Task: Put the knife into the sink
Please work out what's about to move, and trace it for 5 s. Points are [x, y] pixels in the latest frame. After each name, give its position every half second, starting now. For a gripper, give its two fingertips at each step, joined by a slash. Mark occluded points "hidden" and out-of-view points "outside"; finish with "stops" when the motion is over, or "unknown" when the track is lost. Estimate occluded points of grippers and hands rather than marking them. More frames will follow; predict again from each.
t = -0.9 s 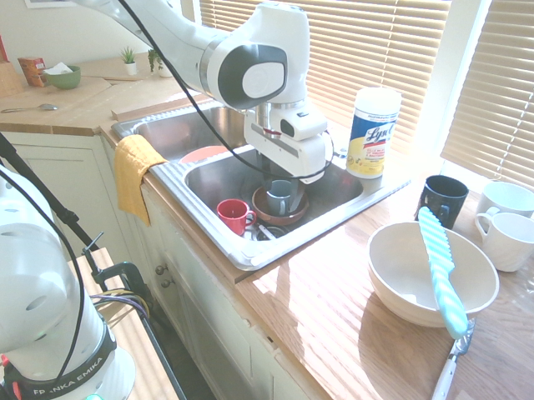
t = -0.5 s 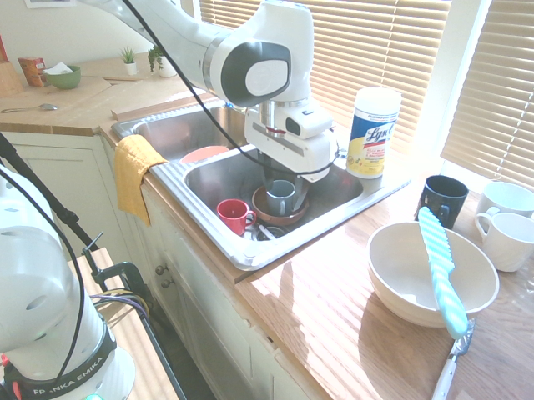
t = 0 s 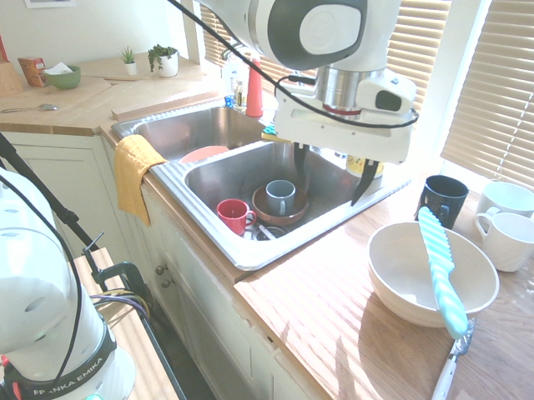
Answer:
light blue plastic knife: [441, 270] [441, 270] [441, 270] [440, 270] [439, 270] [437, 268] [435, 198] [347, 129] [291, 141] [285, 186] [281, 208]
gripper: [359, 200]/[315, 185] [456, 250]/[397, 233] [474, 291]/[417, 270] [473, 294]/[416, 272] [459, 286]/[423, 271] [446, 281]/[433, 275] [446, 227]/[433, 223] [365, 136]/[355, 134] [299, 140]/[293, 138] [294, 192]/[290, 189] [286, 209]/[282, 206]

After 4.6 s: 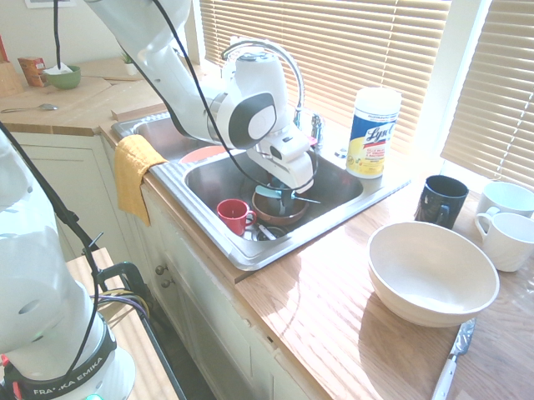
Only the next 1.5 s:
light blue plastic knife: [285, 196] [281, 211] [277, 226] [271, 230]
gripper: [293, 197]/[289, 194] [286, 212]/[282, 209] [286, 226]/[283, 223] [280, 230]/[276, 227]

